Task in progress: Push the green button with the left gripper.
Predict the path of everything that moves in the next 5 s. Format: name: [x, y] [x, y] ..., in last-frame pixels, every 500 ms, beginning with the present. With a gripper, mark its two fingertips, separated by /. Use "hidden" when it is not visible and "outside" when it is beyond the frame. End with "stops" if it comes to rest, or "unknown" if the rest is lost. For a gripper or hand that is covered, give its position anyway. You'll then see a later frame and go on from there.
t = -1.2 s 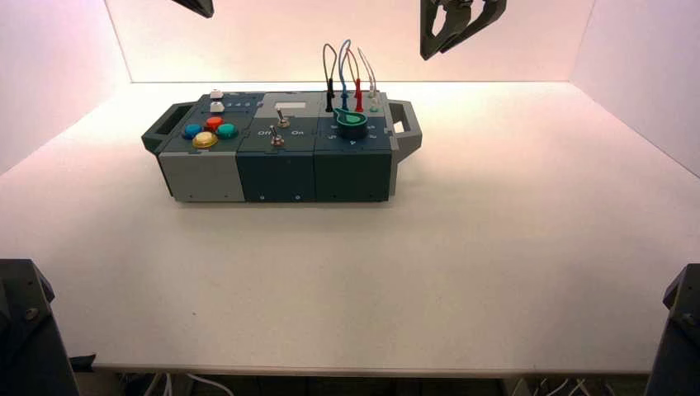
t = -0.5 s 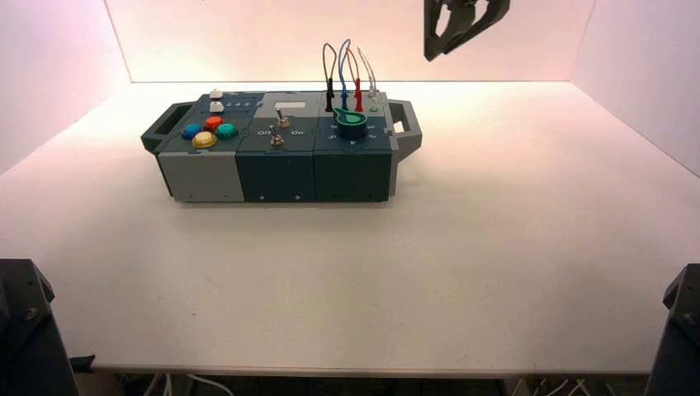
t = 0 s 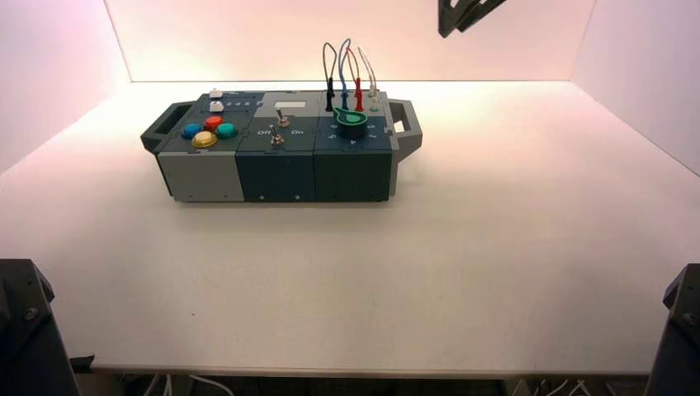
left gripper: outside outside [195, 84]/[200, 81] [201, 95]/[206, 93] [212, 108]/[217, 107] [222, 118]/[227, 117] [231, 126]/[236, 125] [228, 98]/[234, 97] [209, 84]/[214, 83] [210, 91]/[215, 90] [218, 118]/[224, 116]
right gripper: [441, 35]/[445, 38] [440, 24]/[444, 27] [440, 12]/[443, 15] [440, 12]/[444, 14] [440, 16]/[444, 18] [440, 18]/[445, 21] [441, 21]/[446, 24] [444, 16]/[448, 19] [448, 17]/[453, 20] stops

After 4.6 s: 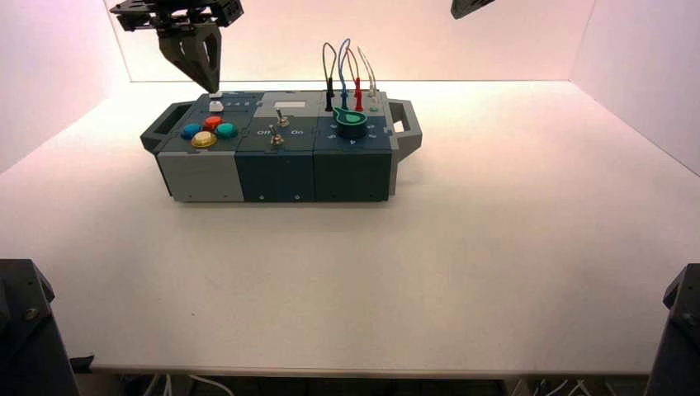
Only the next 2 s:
left gripper: [211, 93]/[217, 92] [220, 124]/[225, 123] [225, 126]/[231, 125] [223, 116]/[229, 115] [220, 90]/[225, 89]
right gripper: [453, 16]/[456, 19] [453, 15]/[457, 19] [451, 11]/[455, 14] [451, 11]/[455, 14] [468, 40]/[474, 45]

